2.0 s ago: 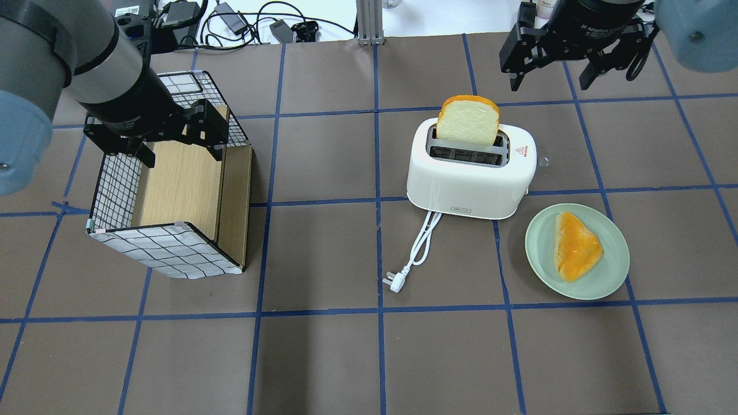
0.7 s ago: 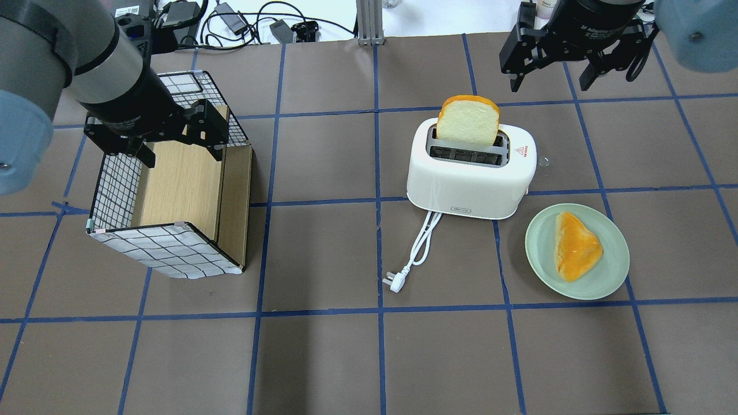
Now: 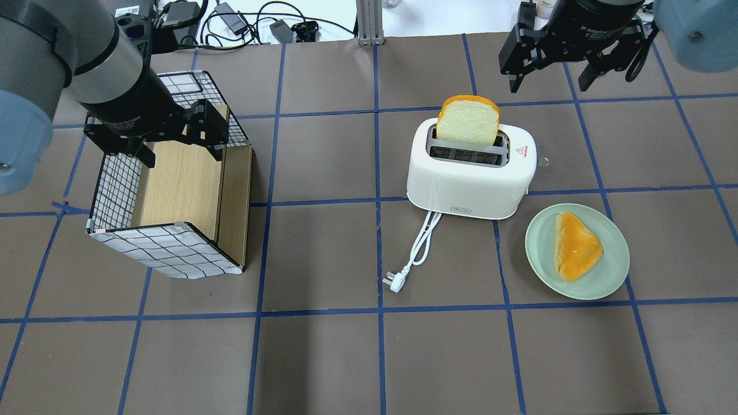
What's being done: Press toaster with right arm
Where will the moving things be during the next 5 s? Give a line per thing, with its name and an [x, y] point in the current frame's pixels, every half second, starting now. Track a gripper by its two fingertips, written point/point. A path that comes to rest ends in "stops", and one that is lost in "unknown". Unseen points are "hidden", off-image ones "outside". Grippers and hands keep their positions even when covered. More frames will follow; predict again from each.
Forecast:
robot's right gripper: [516, 87]/[579, 86] [571, 79]/[628, 74] [601, 85]/[621, 86] [580, 103]/[587, 104] [563, 132]/[565, 132] [552, 145]/[552, 146] [545, 150]/[545, 150] [548, 154]/[548, 155] [545, 160]/[545, 160] stops

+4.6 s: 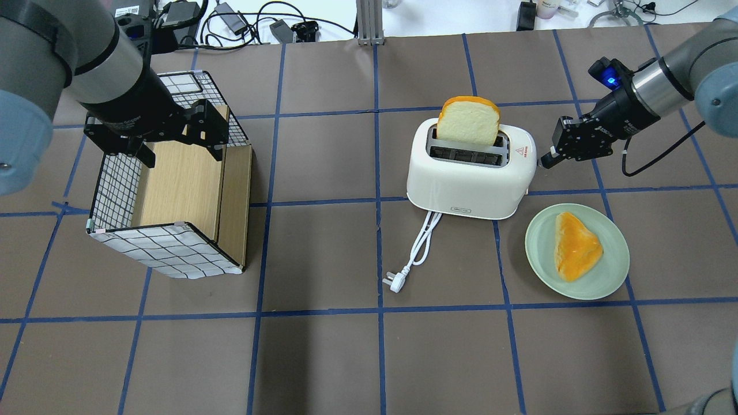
white bread slice: [467, 124] [468, 129] [468, 135] [469, 141] [469, 148] [469, 146] [468, 136] [467, 123] stops
robot's right gripper: [544, 163]/[544, 163] [543, 165]/[543, 166] [542, 169]/[542, 169] [537, 180]/[538, 180] [535, 185]/[535, 185] [537, 182]/[537, 182] [555, 162]/[555, 162] [594, 123]/[598, 125] [628, 97]/[648, 102] [623, 76]/[683, 85] [542, 73]/[609, 78]

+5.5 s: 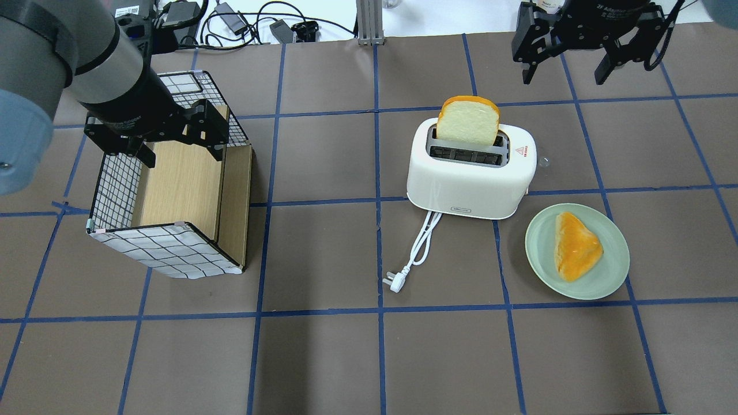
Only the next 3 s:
robot's right gripper: [528, 79]/[595, 80] [523, 97]/[588, 97] [507, 96]/[571, 95] [508, 100]/[571, 100] [507, 99]/[569, 98] [512, 107]/[574, 105] [501, 110]/[562, 109]

